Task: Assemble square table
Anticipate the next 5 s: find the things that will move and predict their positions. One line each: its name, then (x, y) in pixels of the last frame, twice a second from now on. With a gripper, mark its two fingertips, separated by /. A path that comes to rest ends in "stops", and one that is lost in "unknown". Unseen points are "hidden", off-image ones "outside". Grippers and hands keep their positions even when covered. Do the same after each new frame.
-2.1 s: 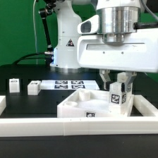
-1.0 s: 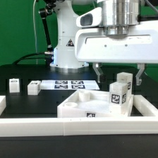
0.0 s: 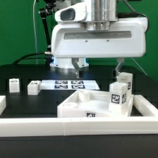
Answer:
white square tabletop: (97, 106) (97, 106) (97, 106) (97, 106) (97, 106) (97, 106) (97, 106) (95, 106) (92, 106) stops
white table leg: (118, 97) (118, 97) (118, 97) (118, 97) (118, 97) (118, 97) (118, 97) (116, 97) (110, 97) (112, 96) (113, 95)
white table leg: (124, 86) (124, 86) (124, 86) (124, 86) (124, 86) (124, 86) (124, 86) (124, 86) (121, 86) (120, 85) (118, 84)
gripper: (84, 78)/(113, 77) (53, 80)/(80, 79) (56, 87)/(82, 88) (58, 90)/(83, 92) (53, 94)/(76, 96) (59, 96)/(83, 98) (57, 97)/(80, 99) (58, 99)/(71, 101) (63, 100)/(65, 100) stops

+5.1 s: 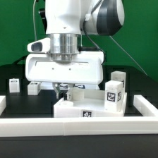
white square tabletop: (92, 105) (93, 103) (95, 100) (88, 99) (83, 98) (85, 100) (88, 101) (93, 102) (101, 105) (109, 108) (111, 109)
white table leg: (113, 95) (118, 91) (124, 87) (117, 84) (112, 81) (114, 81) (116, 81) (117, 81) hidden hidden hidden
white table leg: (118, 84) (111, 81) (104, 79) (91, 78) (81, 78) (79, 79) (78, 80) (79, 82) (82, 83) (84, 84) (85, 85)
gripper: (62, 100)/(64, 100) (64, 100)/(66, 100) (67, 100)/(69, 100) (68, 100)/(70, 100) (68, 100)/(69, 100) (74, 101)/(75, 101) (72, 101)/(73, 101) (90, 105)/(90, 105) (104, 107)/(103, 107) (119, 114)/(119, 113) (112, 107)/(110, 102)

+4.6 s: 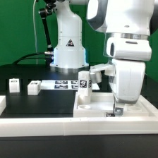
gripper: (118, 114)/(118, 113) (107, 104)/(106, 98) (76, 75)/(81, 71) (58, 70)/(65, 67) (45, 71)/(63, 68) (37, 71)/(61, 69) (28, 72)/(52, 69) (23, 74)/(46, 71) (19, 76)/(42, 74) (20, 78)/(43, 77) (21, 84)/(43, 82)

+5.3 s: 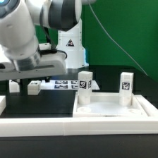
white table leg: (34, 88) (34, 88) (34, 88) (34, 88) (34, 87) (36, 85) (36, 82) (37, 84) (39, 86) (53, 81) (71, 79)
gripper: (23, 84)/(45, 82) (18, 87)/(40, 85) (18, 90)/(39, 89) (19, 91)/(40, 90) (27, 92)/(36, 91) (31, 85)/(41, 84) (28, 85)/(39, 85) (30, 85)/(42, 84) (35, 78)/(47, 78) (36, 74)/(50, 75) (63, 67)/(77, 67)

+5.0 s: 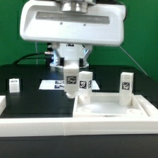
white table leg: (71, 79) (81, 78) (106, 77) (118, 79) (132, 83) (137, 86) (138, 89) (136, 91) (135, 94) (136, 96) (135, 97)
gripper: (63, 67)/(77, 67) (67, 65)/(82, 66) (107, 65)/(121, 65) (115, 66)/(130, 65) (124, 68)/(138, 68) (133, 71)/(146, 72) (133, 73)/(147, 73) (129, 76)/(143, 76) (130, 78)/(143, 78) (131, 83)/(144, 83) (132, 83)/(144, 83)

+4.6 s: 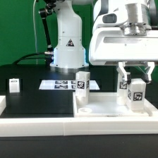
white table leg: (136, 97) (135, 97) stops
gripper: (131, 83)/(144, 83) (128, 83)/(148, 83) (124, 83)/(152, 83) (124, 75)/(153, 75) (115, 80)/(144, 81) (115, 80)/(143, 81) (111, 81)/(141, 80) (118, 82)/(148, 79) (118, 83)/(148, 80) (119, 88)/(149, 85) (128, 87)/(141, 86)

